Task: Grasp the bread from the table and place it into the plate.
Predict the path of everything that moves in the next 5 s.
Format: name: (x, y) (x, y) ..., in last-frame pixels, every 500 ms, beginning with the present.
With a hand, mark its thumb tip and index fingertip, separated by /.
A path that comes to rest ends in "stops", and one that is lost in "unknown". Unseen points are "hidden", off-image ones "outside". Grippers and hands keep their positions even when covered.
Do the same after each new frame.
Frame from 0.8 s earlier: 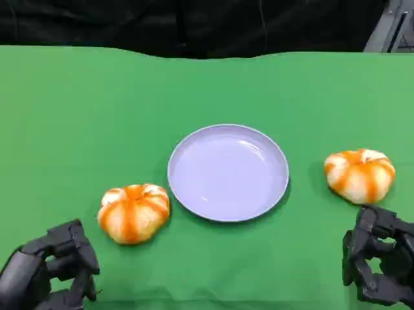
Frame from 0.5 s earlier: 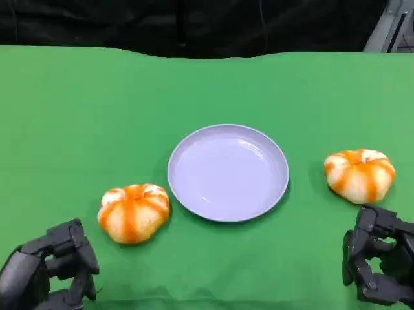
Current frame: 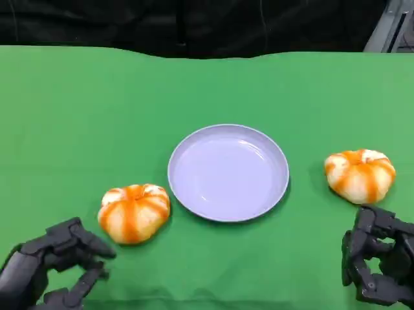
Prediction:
orange striped bread roll: (134, 214) (134, 214) (134, 214) (141, 199) (159, 163) (177, 126) (215, 110) (229, 152) (229, 183) (229, 187) (224, 191)
left robot hand: (99, 271)/(114, 255) (112, 258)/(125, 231) (125, 245)/(136, 207) (140, 224)/(148, 179) (160, 191)/(162, 145) (180, 157)/(176, 110) (217, 143)/(214, 96) (222, 177)/(232, 138) (214, 188)/(235, 123) (195, 192)/(220, 161) (167, 209)/(193, 205)
right robot hand: (356, 260)/(347, 282) (353, 262)/(344, 285) (350, 264)/(341, 287) stops

